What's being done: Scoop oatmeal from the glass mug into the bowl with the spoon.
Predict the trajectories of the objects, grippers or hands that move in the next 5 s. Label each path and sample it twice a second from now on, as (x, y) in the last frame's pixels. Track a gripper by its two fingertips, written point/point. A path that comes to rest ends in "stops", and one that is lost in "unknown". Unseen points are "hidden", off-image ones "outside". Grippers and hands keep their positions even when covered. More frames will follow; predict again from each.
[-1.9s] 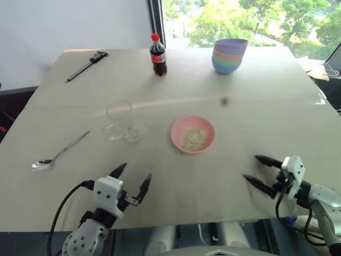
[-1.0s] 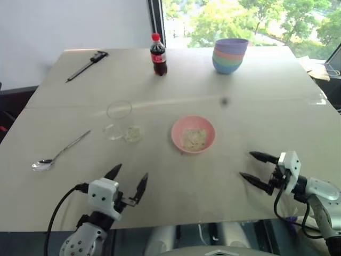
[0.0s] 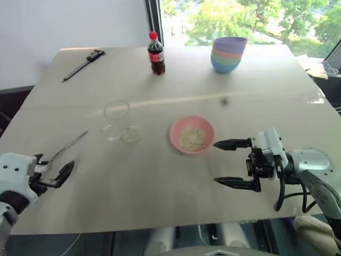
metal spoon: (57, 154) (55, 159) (53, 164) (62, 174) (101, 189) (149, 156) (166, 145) (170, 147) (170, 148) (171, 145) (173, 141)
left gripper: (43, 154)/(74, 161) (46, 159)/(66, 164) (48, 164)/(59, 167) (61, 174)/(64, 175) (101, 188)/(104, 189) (147, 155)/(150, 157) (164, 144)/(167, 146) (168, 147)/(170, 148) (168, 149)/(170, 150) (145, 145)/(152, 147) (110, 142)/(122, 143)
right gripper: (213, 145)/(213, 179) (214, 141)/(211, 174) (214, 138)/(209, 169) (214, 136)/(208, 166) (209, 140)/(204, 170) (193, 133)/(182, 150) (173, 126)/(169, 129) (171, 121)/(169, 122) (173, 122)/(172, 123) (176, 117)/(175, 118) (182, 110)/(180, 112)

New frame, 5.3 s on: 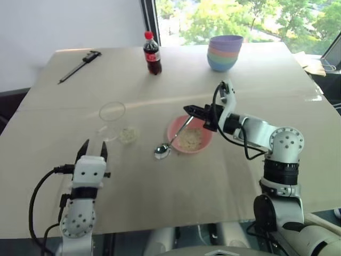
metal spoon: (174, 138) (174, 136) (175, 134) (170, 117) (164, 95) (161, 109) (163, 113) (168, 104) (173, 92) (177, 88) (187, 93)
clear glass mug: (118, 124) (118, 128) (120, 138) (134, 128) (151, 116) (157, 115) (157, 118) (157, 118) (156, 117) (155, 117) (148, 116)
left gripper: (88, 139)/(104, 141) (92, 131)/(104, 133) (97, 127)/(101, 131) (114, 114)/(117, 117) (134, 98)/(137, 101) (145, 96)/(147, 100) (147, 98)/(149, 102) (145, 98)/(147, 102) (142, 98)/(145, 102) (140, 98)/(143, 101) (132, 99)/(135, 101)
right gripper: (185, 107)/(183, 108) (186, 104)/(185, 106) (188, 102)/(186, 104) (178, 83)/(176, 84) (167, 59)/(165, 60) (155, 83)/(152, 85) (161, 86)/(159, 88) (175, 73)/(173, 75) (186, 58)/(184, 60) (194, 54)/(192, 56) (205, 59)/(203, 61)

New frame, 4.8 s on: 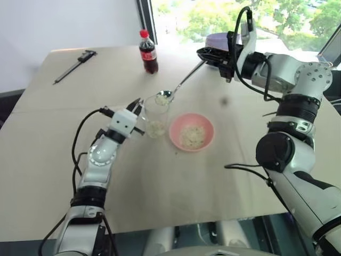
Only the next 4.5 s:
metal spoon: (178, 86) (199, 103) (201, 108) (196, 106) (167, 103) (147, 113) (147, 118) stops
clear glass mug: (155, 117) (137, 115) (137, 117) (139, 118) (141, 120) stops
left gripper: (140, 98)/(143, 101) (119, 99)/(123, 102) (118, 102)/(121, 105) (119, 105)/(123, 108) (121, 107)/(125, 110) (122, 109)/(126, 113) (121, 111)/(126, 114) (116, 118)/(124, 121) (105, 142)/(117, 145) (115, 165)/(140, 173)
right gripper: (198, 50)/(196, 52) (215, 73)/(213, 74) (204, 77)/(201, 79) (194, 77)/(192, 80) (168, 70)/(166, 72) (138, 74)/(136, 76) (150, 49)/(146, 51) (182, 61)/(176, 64) (232, 101)/(219, 108) (254, 141)/(240, 156)

